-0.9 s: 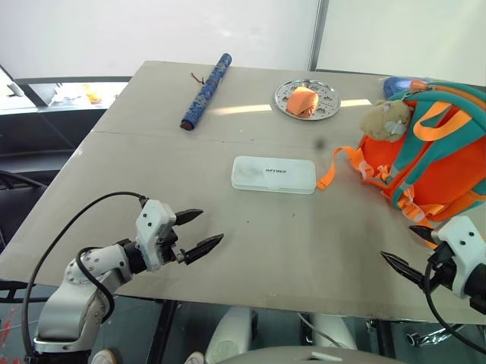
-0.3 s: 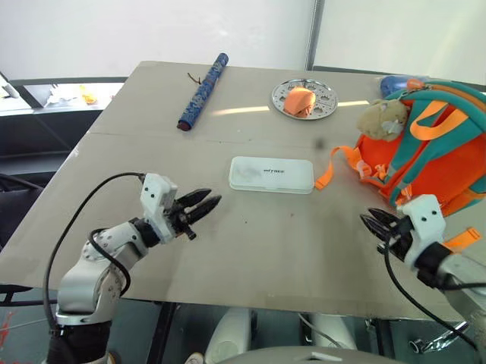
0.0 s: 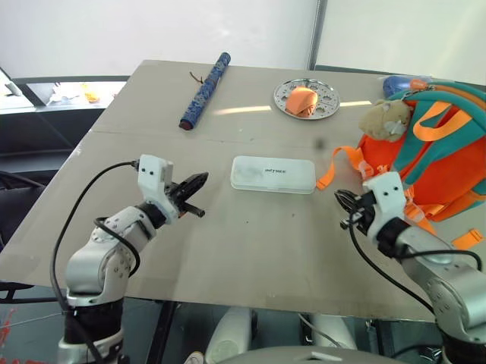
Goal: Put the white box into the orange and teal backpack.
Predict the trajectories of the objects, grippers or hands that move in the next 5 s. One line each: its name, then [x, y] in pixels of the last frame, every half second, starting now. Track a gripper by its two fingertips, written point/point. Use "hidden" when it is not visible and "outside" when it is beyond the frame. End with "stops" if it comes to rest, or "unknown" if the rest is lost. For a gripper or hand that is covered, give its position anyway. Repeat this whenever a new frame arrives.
white plastic box: [273, 175] [267, 175] [265, 210] [259, 215] [253, 219] [259, 215] [260, 192] [257, 182] [276, 171] [300, 159] [325, 146]
orange and teal backpack: [431, 149] [431, 149] [431, 149] [431, 149] [431, 149] [431, 149] [431, 149] [429, 145] [425, 153] [419, 164] [414, 174]
beige plush keychain: [384, 121] [384, 121] [384, 121] [384, 121] [384, 121] [384, 121] [384, 121] [384, 113] [377, 129] [367, 150] [358, 171]
left gripper: [208, 174]/[208, 172] [226, 176]/[226, 173] [220, 210]/[219, 207] [234, 214]/[231, 216] [248, 218]/[243, 224] [251, 219]/[247, 223] [252, 198]/[248, 203] [248, 190]/[245, 195] [266, 182]/[263, 182] [289, 173]/[286, 167] [312, 164]/[310, 152]
right gripper: [334, 193]/[337, 190] [311, 173]/[313, 170] [311, 216]/[312, 213] [304, 212]/[306, 209] [298, 209]/[299, 206] [318, 210]/[336, 195] [385, 182]/[419, 172] [385, 149]/[395, 145] [380, 158]/[383, 155] [378, 177]/[381, 174] [377, 196]/[380, 193]

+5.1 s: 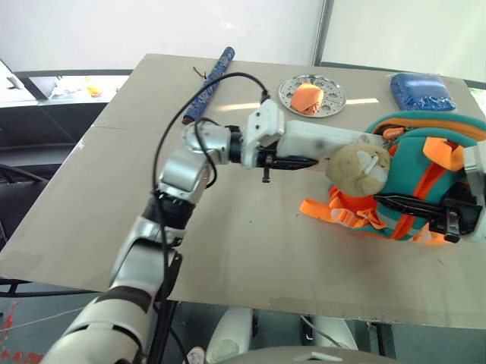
orange and teal backpack: [416, 175] [389, 165] [361, 150] [343, 152] [325, 153] [328, 151] [330, 149] [328, 142] [328, 128] [352, 130] [350, 128]
beige plush keychain: [358, 170] [326, 162] [291, 152] [269, 146] [248, 139] [261, 132] [269, 120] [255, 135] [244, 168] [270, 164] [272, 166]
left gripper: [319, 162]/[317, 150] [338, 150]/[335, 139] [342, 136]/[339, 126] [295, 150]/[291, 136] [249, 164]/[243, 147] [254, 156]/[249, 143] [265, 135]/[262, 132] [249, 146]/[247, 143] [241, 178]/[240, 176] [270, 174]/[268, 171] [257, 185]/[242, 172]
right gripper: [373, 197]/[376, 195] [334, 179]/[337, 177] [298, 163]/[301, 161] [296, 171]/[299, 169] [293, 180]/[296, 178] [292, 178]/[295, 177] [293, 177]/[296, 175] [309, 156]/[312, 154] [342, 124]/[345, 121] [359, 150]/[362, 146] [377, 189]/[399, 169]

